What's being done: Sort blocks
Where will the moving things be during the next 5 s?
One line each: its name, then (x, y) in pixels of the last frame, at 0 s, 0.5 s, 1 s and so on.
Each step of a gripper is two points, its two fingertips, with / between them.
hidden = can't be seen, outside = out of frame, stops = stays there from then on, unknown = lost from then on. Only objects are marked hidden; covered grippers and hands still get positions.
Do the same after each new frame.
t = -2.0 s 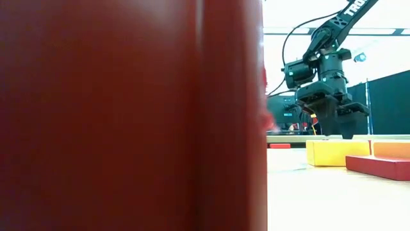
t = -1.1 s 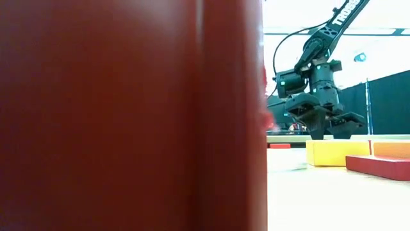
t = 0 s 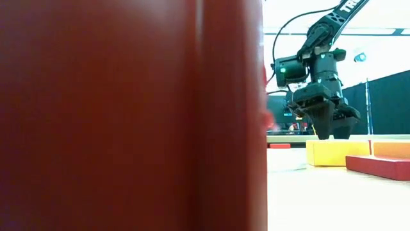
small green block: hidden hidden hidden hidden hidden hidden (318, 108) (281, 33) hidden hidden hidden
black robot gripper: (324, 141)/(341, 146) (323, 143)/(338, 146) (323, 144)/(338, 146) (325, 144)/(341, 146) (330, 144)/(344, 147) (331, 140)/(344, 143) (310, 104)/(323, 107) (277, 21)/(284, 24) outside outside (243, 29)/(254, 45)

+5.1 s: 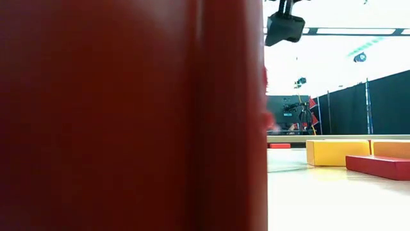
black robot gripper: (243, 29)/(254, 45) (318, 64)/(323, 59) (394, 110)/(404, 107) outside outside outside outside (376, 65)/(387, 59) outside outside outside

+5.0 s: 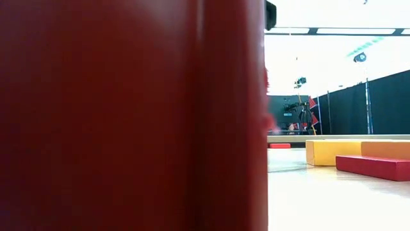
black robot gripper: outside (302, 30)/(307, 28) (400, 68)/(406, 65) outside outside outside outside outside outside outside outside

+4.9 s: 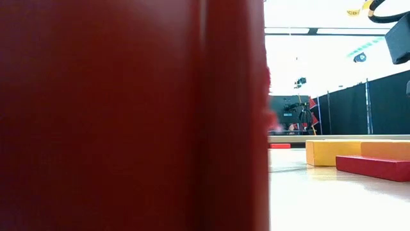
long orange block: (391, 155) (389, 155) (386, 155) (383, 155) (381, 155) stops
black robot gripper: outside outside outside outside outside outside outside outside (336, 89)/(328, 90) (356, 121)/(350, 117) (332, 127)/(329, 125)

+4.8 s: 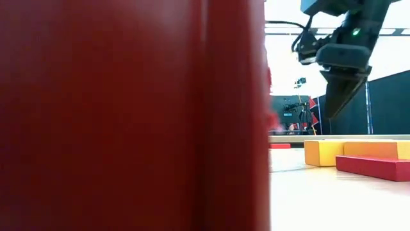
small yellow block: hidden hidden hidden (318, 122) (286, 55) hidden hidden hidden hidden hidden hidden
black robot gripper: (329, 119)/(325, 117) (337, 139)/(334, 137) (332, 145)/(332, 143) (316, 126)/(320, 124) (282, 57)/(288, 59) outside outside outside outside outside outside

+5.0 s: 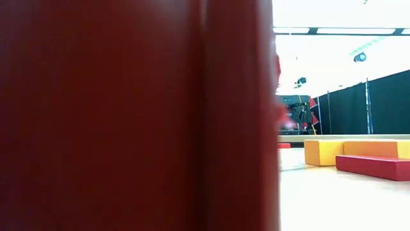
long yellow block: (335, 153) (335, 153) (335, 153) (335, 153) (335, 153) (335, 153) (335, 153) (335, 153) (334, 153) (333, 153) (327, 151)
long orange block: (379, 155) (379, 155) (379, 155) (379, 155) (379, 155) (379, 155) (379, 155) (379, 155) (378, 154) (378, 154) (360, 157)
flat red block: (376, 168) (376, 168) (376, 168) (376, 168) (376, 168) (376, 168) (376, 168) (376, 168) (375, 168) (373, 168) (351, 171)
black robot gripper: outside outside outside outside outside outside (335, 56)/(326, 66) (365, 97)/(359, 106) (385, 125)/(381, 133) (392, 135)/(387, 140) (405, 149)/(395, 147)

